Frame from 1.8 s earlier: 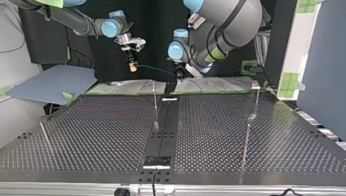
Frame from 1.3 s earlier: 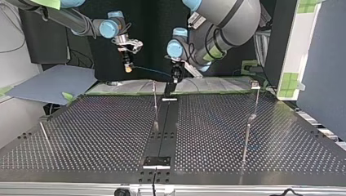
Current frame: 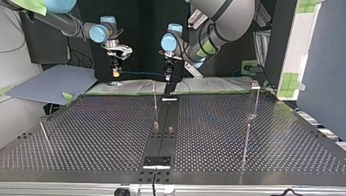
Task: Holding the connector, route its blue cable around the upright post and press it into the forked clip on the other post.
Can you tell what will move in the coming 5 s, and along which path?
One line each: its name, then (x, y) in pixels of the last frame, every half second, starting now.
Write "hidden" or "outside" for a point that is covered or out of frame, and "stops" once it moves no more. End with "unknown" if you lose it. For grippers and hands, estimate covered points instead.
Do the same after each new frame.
blue cable with connector: (192, 101) (189, 101) (187, 101) (185, 103) (182, 106) stops
robot's left gripper: (168, 80) (164, 83) (165, 86) (166, 89) (167, 96) (167, 94) (169, 91) (167, 90) (162, 84) (161, 79) (161, 78)
robot's right gripper: (118, 73) (114, 76) (112, 77) (110, 78) (108, 82) stops

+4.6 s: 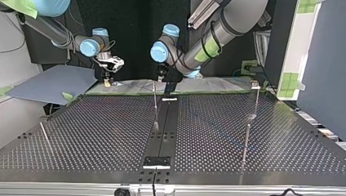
blue cable with connector: (181, 106) (181, 106) (182, 104) (185, 101) (187, 98) (189, 98) (193, 97) (196, 96) stops
robot's left gripper: (161, 79) (161, 78) (162, 79) (165, 78) (166, 71) (165, 64) (161, 61) (158, 61) (161, 63) (163, 70) (163, 74)
robot's right gripper: (109, 83) (109, 83) (110, 82) (113, 75) (113, 70) (114, 71) (118, 69) (122, 70) stops

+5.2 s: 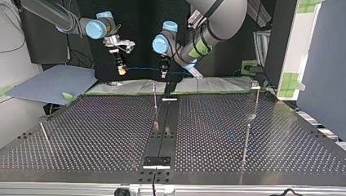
blue cable with connector: (198, 96) (198, 96) (199, 95) (199, 94) (199, 94) (198, 96) (196, 97) (195, 98) (193, 100) (189, 102) (184, 104)
robot's left gripper: (163, 75) (165, 77) (167, 78) (166, 74) (163, 76) (161, 81) (163, 84) (162, 87) (163, 89) (164, 91) (164, 94)
robot's right gripper: (123, 71) (123, 71) (123, 71) (123, 73) (118, 74) (116, 76) (117, 76) (116, 78) (115, 79) (114, 80) (111, 83)

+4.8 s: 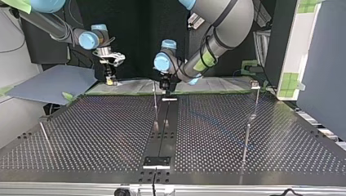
robot's left gripper: (164, 93) (166, 95) (168, 97) (168, 93) (170, 96) (170, 99) (168, 96) (166, 91) (163, 87) (161, 82) (159, 80)
robot's right gripper: (112, 81) (108, 85) (107, 85) (106, 88) (107, 87) (104, 91) stops

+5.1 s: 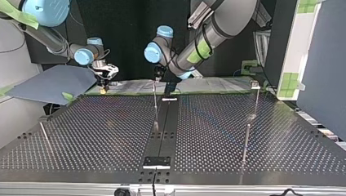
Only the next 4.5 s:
robot's left gripper: (159, 80) (159, 80) (160, 81) (164, 83) (166, 83) (171, 79) (179, 72) (186, 64) (191, 56) (198, 45)

